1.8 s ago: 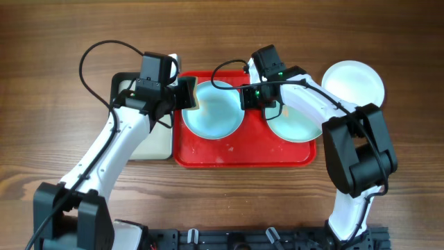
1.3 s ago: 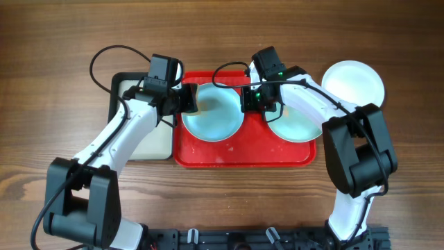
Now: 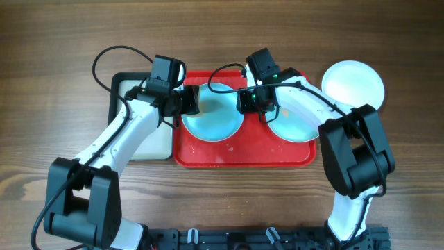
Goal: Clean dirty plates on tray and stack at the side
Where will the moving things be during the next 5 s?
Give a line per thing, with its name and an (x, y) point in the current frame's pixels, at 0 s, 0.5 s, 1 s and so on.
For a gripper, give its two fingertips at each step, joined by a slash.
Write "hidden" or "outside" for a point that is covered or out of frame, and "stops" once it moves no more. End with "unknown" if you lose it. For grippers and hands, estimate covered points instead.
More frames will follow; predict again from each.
green and yellow sponge: (193, 101) (193, 101) (191, 103) (204, 108) (203, 97) (199, 105) (198, 108) (198, 109) (198, 110) (179, 109) (159, 108)
robot's left gripper: (193, 101)/(193, 101) (192, 100)/(192, 100) (190, 101)/(190, 101) (203, 108)/(203, 108) (209, 98)/(209, 98) (201, 105)/(201, 105) (207, 111)/(207, 111) (222, 105)/(222, 105) (198, 109)/(198, 109) (217, 113)/(217, 113) (169, 103)/(169, 103)

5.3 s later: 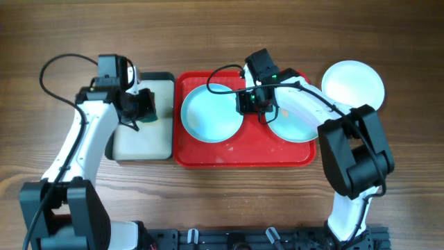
light blue plate: (212, 113) (211, 112) (211, 104) (203, 75) (157, 67) (133, 58) (135, 59) (137, 61) (204, 66) (331, 67) (362, 82)
green and yellow sponge: (147, 108) (142, 112) (137, 115) stops
robot's left gripper: (149, 109)/(149, 109) (144, 115)/(144, 115) (133, 116)/(133, 116) stops
robot's right gripper: (237, 109)/(242, 109) (239, 108)/(240, 108) (241, 107)/(241, 107) (236, 67)/(236, 67) (178, 52)/(178, 52) (148, 39)/(149, 39) (147, 37)/(147, 36) (152, 40)/(153, 40) (229, 48)/(230, 48) (393, 71)/(393, 72) (402, 88)/(402, 88)

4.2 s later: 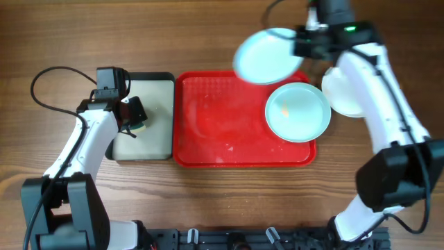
light blue plate: (268, 56) (372, 75) (356, 87) stops
mint green plate: (298, 112) (298, 112) (298, 112) (298, 112) (288, 110) (278, 108) (256, 110) (241, 110) (234, 106) (234, 104) (231, 110)
green and yellow sponge: (137, 116) (138, 116) (138, 116) (138, 116) (138, 116) (138, 116) (138, 116) (138, 116) (138, 116) (147, 100) (178, 86)
robot's left gripper: (133, 116)/(133, 116) (134, 116)/(134, 116) (134, 116)/(134, 116) (134, 115)/(134, 115) (134, 115)/(134, 115) (134, 115)/(134, 115) (134, 115)/(134, 115) (134, 115)/(134, 115) (134, 115)/(134, 115) (140, 114)/(140, 114) (187, 83)/(187, 83)
robot's right gripper: (303, 46)/(304, 46) (411, 78)/(411, 79) (392, 90)/(401, 97) (332, 97)/(347, 101) (328, 111)/(334, 112) (330, 112)/(332, 112) (286, 108)/(286, 108) (262, 107)/(262, 107) (260, 103)/(267, 103) (267, 93)/(284, 92) (258, 108)/(264, 108)

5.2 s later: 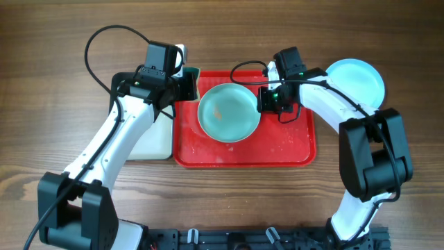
mint green plate: (229, 112) (223, 113) (219, 113) (215, 112) stops
green and yellow sponge: (191, 84) (193, 93) (194, 96) (195, 97) (195, 98) (195, 98) (195, 98) (198, 100) (202, 103) (205, 106) (209, 109)
robot's left gripper: (191, 84)/(191, 84) (194, 95)/(194, 95) (196, 96)/(196, 96) (196, 96)/(196, 96) (196, 96)/(196, 96) (196, 96)/(196, 96) (196, 96)/(196, 96) (196, 96)/(196, 96) (202, 102)/(202, 102) (197, 105)/(197, 105) (204, 109)/(204, 109)
robot's right gripper: (258, 108)/(258, 108) (246, 104)/(252, 105) (248, 106)/(251, 107) (240, 112)/(245, 114) (239, 104)/(248, 105) (243, 106)/(244, 106) (244, 106)/(244, 106) (244, 106)/(244, 106) (243, 110)/(246, 110) (241, 112)/(241, 112) (241, 111)/(241, 111)

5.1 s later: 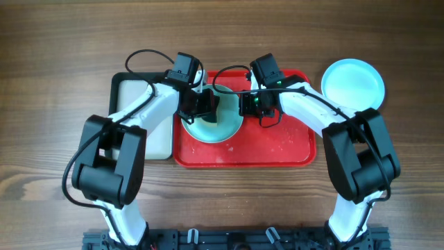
mint green plate: (212, 113) (212, 113) (212, 113) (212, 112) (212, 112) (212, 111) (212, 111) (215, 108) (216, 97) (202, 83) (161, 71)
green and yellow sponge: (210, 110) (204, 110) (199, 110) (184, 113) (166, 116) (148, 119) stops
robot's left gripper: (213, 110)/(213, 110) (186, 96)/(186, 96) (198, 112)/(198, 112) (225, 110)/(225, 110) (149, 104)/(149, 104) (137, 116)/(156, 112) (124, 98)/(157, 93) (124, 98)/(157, 93) (124, 98)/(157, 93) (123, 93)/(156, 88) (81, 69)/(119, 54)
robot's right gripper: (241, 111)/(241, 111) (241, 111)/(241, 111) (241, 111)/(241, 111) (242, 110)/(242, 110) (242, 110)/(242, 110) (242, 110)/(242, 110) (242, 110)/(242, 110) (241, 107)/(241, 107) (254, 84)/(254, 84) (238, 78)/(238, 78) (186, 62)/(186, 62)

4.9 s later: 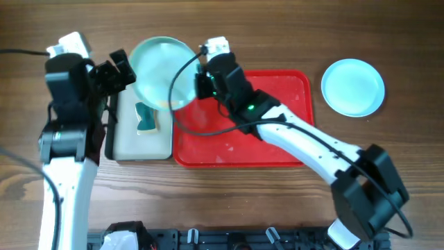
mint green plate: (165, 73) (146, 62) (148, 60) (234, 61) (329, 64) (361, 76) (358, 79) (355, 83) (351, 88) stops
robot's left gripper: (87, 68)/(123, 53) (87, 86)/(124, 71) stops
robot's right gripper: (198, 66)/(198, 66) (171, 41)/(171, 41) (157, 40)/(157, 40) (224, 52)/(224, 52) (397, 66)/(397, 67) (383, 87)/(390, 93) (328, 85)/(340, 88) (333, 97)/(333, 97) (322, 78)/(333, 80) (291, 83)/(322, 78) (291, 83)/(322, 78)

